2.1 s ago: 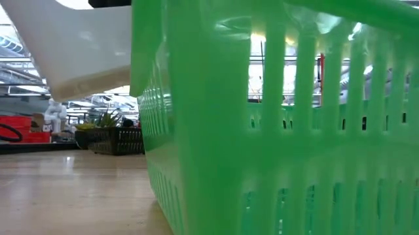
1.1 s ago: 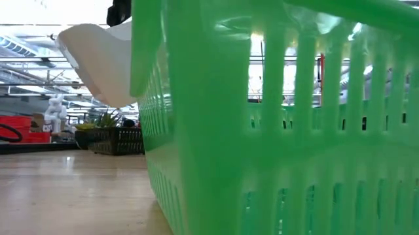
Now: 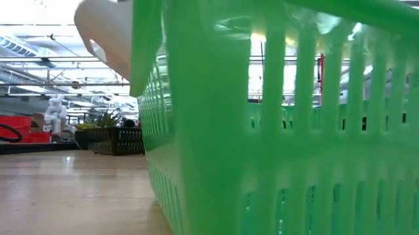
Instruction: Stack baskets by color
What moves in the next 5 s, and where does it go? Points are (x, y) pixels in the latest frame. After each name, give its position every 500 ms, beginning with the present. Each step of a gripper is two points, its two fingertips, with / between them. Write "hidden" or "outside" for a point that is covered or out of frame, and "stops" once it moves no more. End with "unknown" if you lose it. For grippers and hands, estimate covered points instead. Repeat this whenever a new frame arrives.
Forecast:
white plastic basket: (147, 42) (162, 44) (177, 45) (177, 42) (178, 42) (185, 42) (196, 41) (206, 39) (214, 45) (223, 47) (245, 47)
robot's left gripper: outside (173, 7)/(173, 7) (171, 2)/(172, 2) outside outside outside outside outside outside outside outside
robot's right gripper: outside outside outside outside/(194, 3) (195, 10)/(211, 12) (201, 15)/(217, 15) (216, 11)/(225, 9) (244, 2)/(244, 2) outside outside outside

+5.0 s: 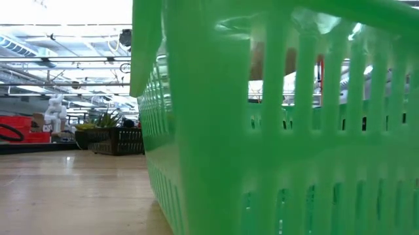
white plastic basket: (245, 47) (219, 36) (206, 36) (204, 38) (205, 41) (203, 39) (197, 31) (190, 23) (163, 19) (137, 15) (113, 20)
robot's left gripper: outside outside outside outside (207, 11)/(214, 8) (209, 16)/(211, 16) (190, 13)/(190, 13) (169, 1)/(169, 1) (162, 10)/(162, 10) (149, 35)/(149, 35) (126, 42)/(126, 42)
robot's right gripper: outside outside outside (226, 1)/(226, 1) (233, 6)/(233, 6) (232, 13)/(232, 12) (228, 13)/(233, 5) outside outside outside outside

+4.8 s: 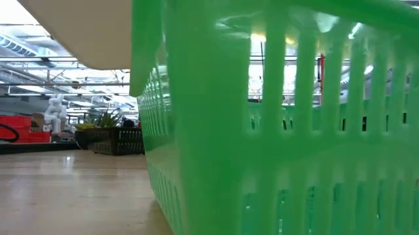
white plastic basket: (121, 13) (103, 26) (100, 25) (113, 21) (135, 11) (145, 7) (147, 7) (140, 11) (166, 20) hidden hidden
robot's left gripper: (132, 32)/(132, 32) (116, 49)/(116, 49) (119, 45)/(119, 45) (140, 36)/(140, 34) (174, 17)/outside (198, 8)/outside (201, 20)/outside outside outside (117, 20)/(123, 16) (114, 27)/(119, 25)
robot's right gripper: outside outside (153, 11)/outside (152, 15)/(148, 10) (152, 16)/(152, 16) (150, 12)/(150, 12) (151, 20)/(151, 20) (155, 24)/(155, 24) (171, 18)/(171, 18) (192, 18)/(192, 18) (201, 37)/(201, 37)

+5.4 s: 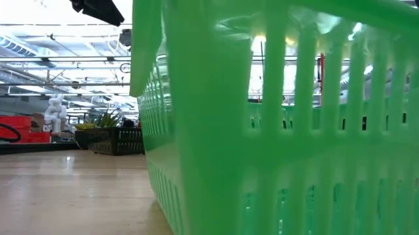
white plastic basket: hidden (206, 95) (209, 104) (209, 109) (208, 113) (208, 114) hidden hidden hidden hidden hidden
robot's left gripper: (120, 23)/(123, 19) (134, 16)/(133, 11) (134, 15)/(133, 10) (134, 15)/(133, 10) (134, 15)/(133, 10) (134, 16)/(133, 10) (134, 16)/(133, 10) (133, 17)/(132, 12) (132, 22)/(131, 17) (136, 53)/(135, 51) (133, 87)/(135, 90)
robot's right gripper: (207, 64)/(207, 64) (209, 86)/(209, 86) (211, 94)/(211, 94) (210, 97)/(210, 97) (209, 102)/(209, 102) (210, 102)/(210, 102) (209, 102)/(210, 102) (207, 97)/(207, 97) (211, 53)/(211, 54) (252, 1)/(250, 8) outside

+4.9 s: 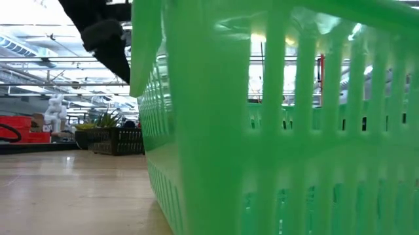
robot's left gripper: (133, 81)/(134, 82) (131, 106)/(135, 110) (126, 114)/(131, 117) (126, 121)/(130, 124) (128, 127)/(131, 129) (128, 129)/(128, 129) (126, 88)/(126, 88) outside outside outside outside

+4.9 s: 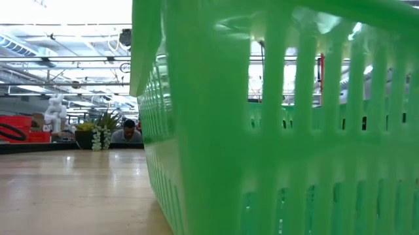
black slotted basket: hidden hidden (324, 75) (332, 86) (334, 91) (332, 107) (331, 121) stops
robot's left gripper: outside outside (320, 20)/(321, 20) (320, 35)/(321, 35) (312, 49)/(313, 49) (311, 55)/(324, 54) outside outside (124, 29)/(120, 31) (130, 32)/(127, 33) (130, 32)/(126, 33)
robot's right gripper: outside outside outside outside outside outside outside (318, 12)/(313, 23) (340, 52)/(332, 62) (344, 75)/(335, 83) (355, 85)/(347, 92)

